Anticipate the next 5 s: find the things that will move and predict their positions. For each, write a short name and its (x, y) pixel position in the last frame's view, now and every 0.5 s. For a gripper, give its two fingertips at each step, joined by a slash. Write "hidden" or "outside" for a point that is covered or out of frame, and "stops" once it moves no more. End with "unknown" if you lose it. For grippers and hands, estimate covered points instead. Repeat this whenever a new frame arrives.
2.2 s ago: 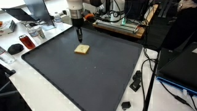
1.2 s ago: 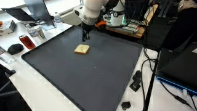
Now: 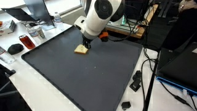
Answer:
gripper: (84, 42)/(84, 45) (83, 40)/(84, 42) (82, 41)/(83, 43) (79, 45)/(80, 47) (75, 45)/(77, 47) (74, 44)/(76, 45) (74, 45)/(76, 45) (74, 46)/(75, 45) (73, 46)/(74, 45) (70, 47)/(71, 46) (67, 45)/(68, 44)

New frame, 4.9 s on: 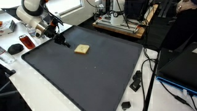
gripper: (68, 46)/(69, 45) (68, 42)/(69, 41) (70, 40)/(71, 39) (77, 37)/(78, 37) (79, 34)/(80, 34) (83, 34)/(84, 34) (87, 35)/(89, 36) (87, 35)/(89, 36) (88, 35)/(90, 35) (89, 32)/(92, 33) (96, 32)/(98, 33)

